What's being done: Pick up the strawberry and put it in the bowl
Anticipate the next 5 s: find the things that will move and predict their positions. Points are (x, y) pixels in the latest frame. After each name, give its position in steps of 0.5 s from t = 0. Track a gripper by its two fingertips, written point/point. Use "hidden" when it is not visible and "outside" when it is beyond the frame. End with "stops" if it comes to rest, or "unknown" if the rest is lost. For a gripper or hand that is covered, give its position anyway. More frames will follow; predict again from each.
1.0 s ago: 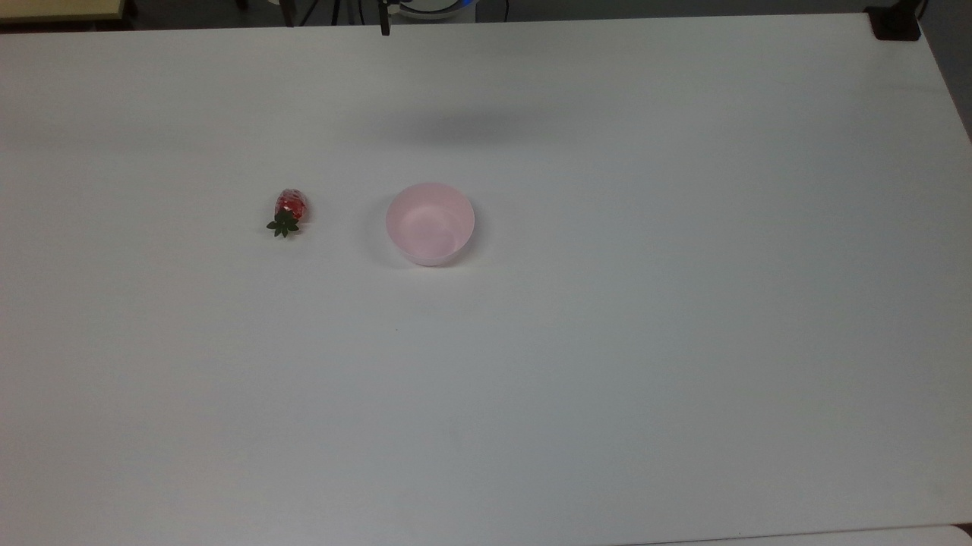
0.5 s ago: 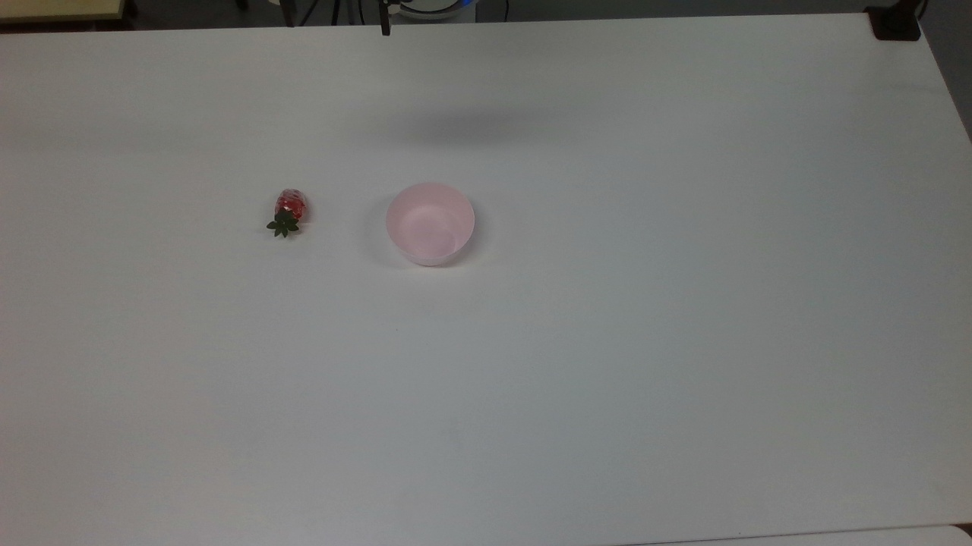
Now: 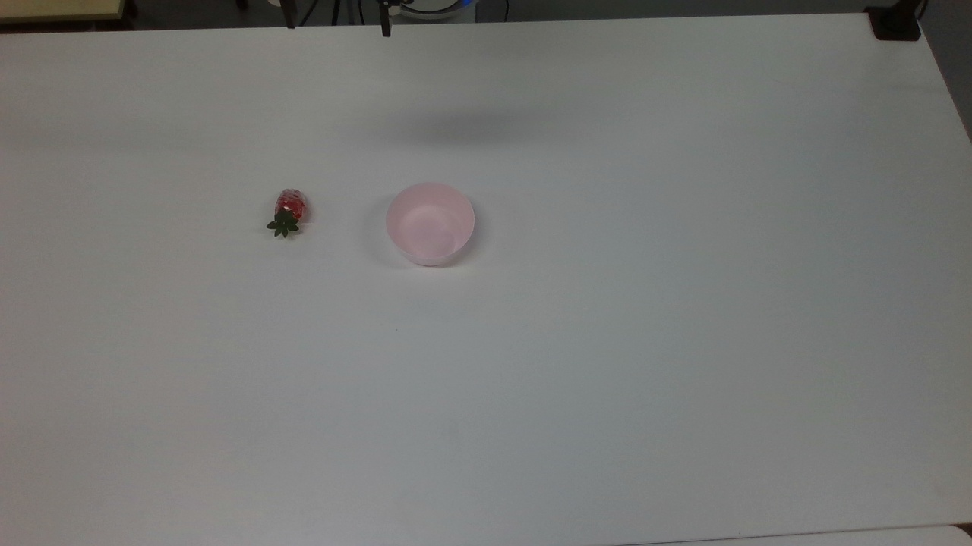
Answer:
red strawberry: (289, 212) (289, 212) (289, 212) (289, 212) (301, 212) (346, 206) (409, 199) (424, 227) (431, 218) stops
robot gripper: (292, 27)/(387, 35) (238, 54)/(328, 50) (215, 142)/(295, 142) (246, 190)/(318, 192) (280, 216)/(329, 219) (332, 218)/(362, 220) (393, 212)/(425, 214) (389, 217)/(451, 223) (365, 155)/(446, 166) (326, 17)/(418, 33) (314, 36)/(407, 45)

